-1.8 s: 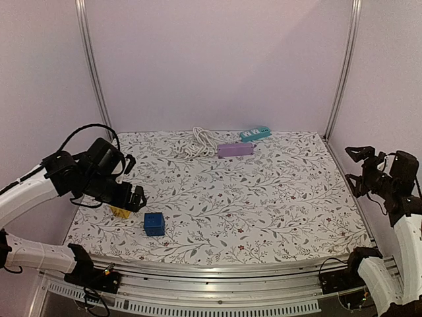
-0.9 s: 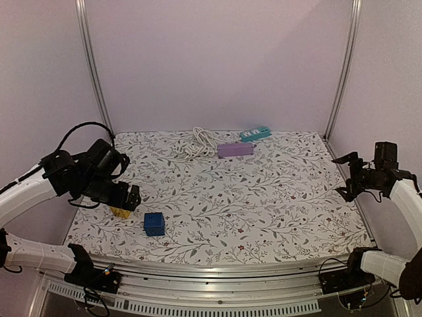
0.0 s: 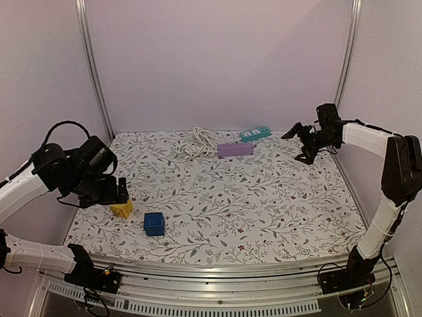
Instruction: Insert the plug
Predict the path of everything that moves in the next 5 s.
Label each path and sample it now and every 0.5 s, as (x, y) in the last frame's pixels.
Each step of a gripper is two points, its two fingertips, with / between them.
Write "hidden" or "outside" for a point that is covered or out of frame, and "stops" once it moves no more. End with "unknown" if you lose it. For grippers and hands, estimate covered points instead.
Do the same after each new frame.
purple power strip: (235, 150) (235, 150) (235, 150) (235, 150) (235, 150) (235, 150) (233, 154) (227, 167) (224, 170) (223, 172) (225, 176)
robot's left gripper: (100, 200)/(128, 197) (93, 202)/(120, 191) (88, 207)/(112, 192) (92, 206)/(117, 191) (100, 204)/(126, 190) (108, 203)/(135, 190) (109, 202)/(136, 190) (110, 201)/(137, 191) (111, 201)/(138, 193) (108, 204)/(135, 196) (112, 207)/(138, 198)
robot's right gripper: (283, 138)/(295, 158) (270, 128)/(283, 144) (263, 122)/(274, 138) (258, 123)/(266, 137) (252, 133)/(257, 143) (249, 138)/(252, 144) (242, 139)/(244, 144) (228, 158)/(232, 162) (221, 155)/(230, 160) (220, 169)/(231, 168) (226, 178)/(232, 176)

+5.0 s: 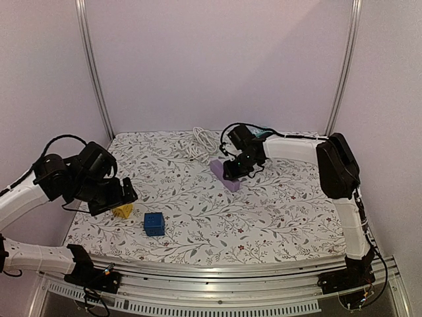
purple power strip: (225, 176) (234, 182) (237, 187) (237, 191) (236, 193) (236, 193) (237, 196) (242, 196) (243, 195) (242, 192) (241, 189)
robot's left gripper: (111, 207)/(137, 198) (133, 194)/(157, 178) (160, 191)/(178, 169) (184, 185)/(198, 163) (208, 189)/(221, 172) (222, 188)/(230, 177) (224, 192)/(230, 185) (229, 190)/(234, 183) (232, 182)/(236, 175) (233, 176)/(236, 169) (231, 175)/(235, 168)
robot's right gripper: (225, 178)/(231, 176) (234, 184)/(241, 181) (238, 191)/(246, 188) (237, 193)/(245, 190) (235, 197)/(243, 193) (233, 194)/(241, 189) (226, 197)/(246, 183) (223, 185)/(250, 181) (228, 190)/(253, 193) (229, 189)/(254, 193) (233, 190)/(246, 192)

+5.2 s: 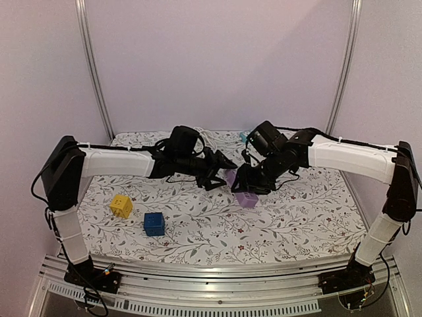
purple power strip: (241, 188) (243, 208) (240, 217) (234, 215) stops
blue cube plug adapter: (154, 224) (154, 224) (154, 224) (154, 224) (154, 224) (154, 224) (156, 224) (161, 223) (166, 223) stops
robot's left gripper: (226, 182)/(236, 166) (193, 179)/(214, 162) (138, 192)/(163, 187) (116, 207)/(142, 206) (118, 214)/(145, 214) (121, 215)/(145, 218) (139, 221)/(152, 223) (143, 229)/(158, 230) (158, 221)/(173, 221) (140, 213)/(163, 223) (153, 219)/(168, 227)
robot's right gripper: (234, 190)/(247, 192) (237, 211)/(250, 209) (236, 225)/(249, 221) (225, 221)/(245, 212) (221, 213)/(245, 202) (224, 199)/(249, 188) (233, 195)/(258, 184) (239, 195)/(266, 186) (240, 194)/(266, 185) stops

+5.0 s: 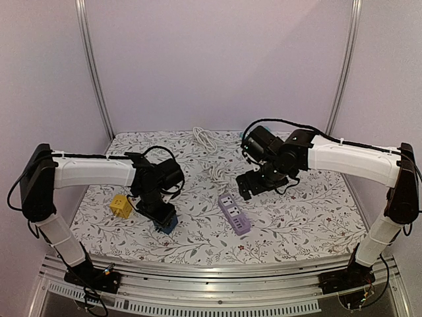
blue cube plug adapter: (166, 222) (177, 218) (193, 204) (203, 195) (205, 182) (209, 183) (213, 184) (213, 188) (214, 191) (220, 180) (226, 167)
robot's left gripper: (155, 219)/(168, 226) (165, 219)/(178, 225) (182, 206)/(193, 204) (192, 196)/(200, 191) (194, 180)/(198, 184) (198, 184)/(198, 193) (203, 183)/(204, 190) (205, 183)/(205, 190) (204, 174)/(209, 186) (178, 154)/(188, 168) (133, 144)/(155, 155)
robot's right gripper: (242, 192)/(268, 183) (235, 186)/(262, 178) (229, 193)/(245, 174) (224, 190)/(229, 164) (223, 187)/(223, 174) (218, 185)/(218, 176) (216, 186)/(215, 176) (214, 183)/(213, 176) (214, 191)/(217, 183) (218, 179)/(226, 171) (222, 164)/(237, 159)

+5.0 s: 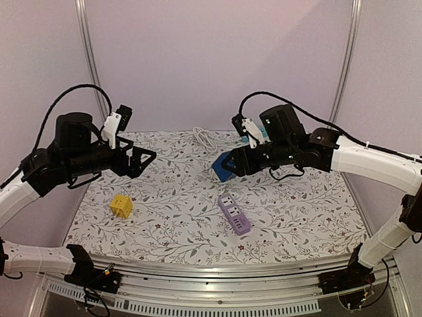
blue cube plug adapter: (226, 166) (224, 163) (226, 185) (229, 193) (229, 189) (229, 188) (231, 192) stops
robot's left gripper: (133, 144)/(155, 155) (106, 155)/(131, 161) (104, 169)/(128, 178) (101, 168)/(124, 177) stops
robot's right gripper: (222, 164)/(237, 159) (215, 155)/(233, 154) (216, 186)/(233, 184) (222, 187)/(239, 185) (223, 184)/(238, 182) (223, 184)/(239, 182) (224, 188)/(240, 186) (224, 187)/(239, 186) (225, 188)/(241, 185) (225, 188)/(240, 185) (223, 190)/(239, 187)

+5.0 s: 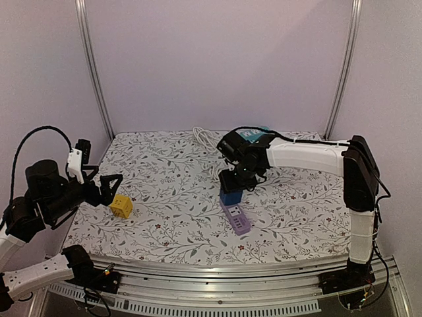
purple power strip: (235, 215) (234, 215) (233, 215) (233, 215) (233, 215) (232, 215) (230, 215) (226, 216) stops
blue cube plug adapter: (231, 193) (231, 194) (230, 194) (229, 195) (229, 195) (229, 195) (226, 196) (223, 196) stops
robot's left gripper: (99, 169)/(123, 177) (100, 169)/(123, 177) (100, 169)/(123, 177) (100, 169)/(124, 177) (101, 169)/(124, 178) (104, 170)/(127, 179) (109, 165)/(133, 173) (116, 156)/(141, 162) (90, 138)/(119, 134) (69, 157)/(97, 148) (78, 197)/(105, 188)
robot's right gripper: (223, 190)/(239, 187) (222, 192)/(239, 189) (222, 193)/(238, 190) (221, 195)/(237, 191) (221, 196)/(237, 192) (220, 194)/(237, 191) (216, 190)/(235, 185) (212, 163)/(236, 158) (245, 130)/(268, 133) (266, 135)/(288, 140) (266, 139)/(287, 142)

